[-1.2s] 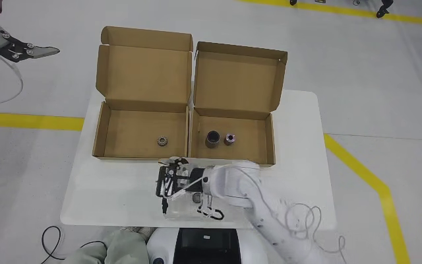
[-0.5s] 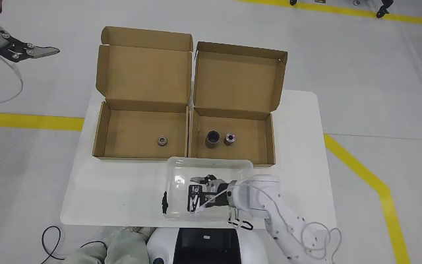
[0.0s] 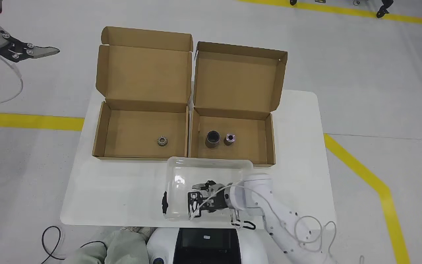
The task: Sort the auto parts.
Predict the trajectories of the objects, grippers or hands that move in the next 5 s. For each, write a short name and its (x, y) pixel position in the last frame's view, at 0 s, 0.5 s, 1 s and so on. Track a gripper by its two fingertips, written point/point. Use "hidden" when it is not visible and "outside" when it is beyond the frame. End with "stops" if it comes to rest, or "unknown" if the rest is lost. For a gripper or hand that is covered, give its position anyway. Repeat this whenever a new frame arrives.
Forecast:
small metal roller bearing: hidden hidden hidden hidden (184, 165) (172, 147) (160, 128) (161, 123) (159, 127) (158, 131) (160, 136)
robot's right gripper: (197, 207)/(196, 188) (198, 209)/(196, 190) (196, 204)/(195, 192) (189, 190)/(189, 186) (182, 169)/(183, 165) (169, 154)/(170, 149) (159, 136)/(160, 130) (161, 118)/(164, 111) (156, 123)/(158, 117) (155, 137)/(157, 132) (158, 142)/(159, 138)

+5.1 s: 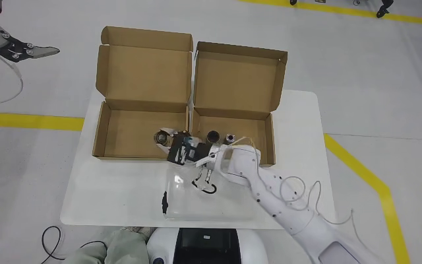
small metal roller bearing: (161, 137) (158, 137) hidden hidden hidden (168, 129) stops
robot's right gripper: (157, 142)/(159, 138) (156, 138)/(157, 135) (161, 137)/(162, 134) (160, 138)/(164, 129) (151, 139)/(157, 125) (143, 149)/(150, 129) (185, 152)/(205, 121) (216, 153)/(250, 121) (246, 165)/(287, 139) (271, 181)/(321, 161) (278, 187)/(331, 170)

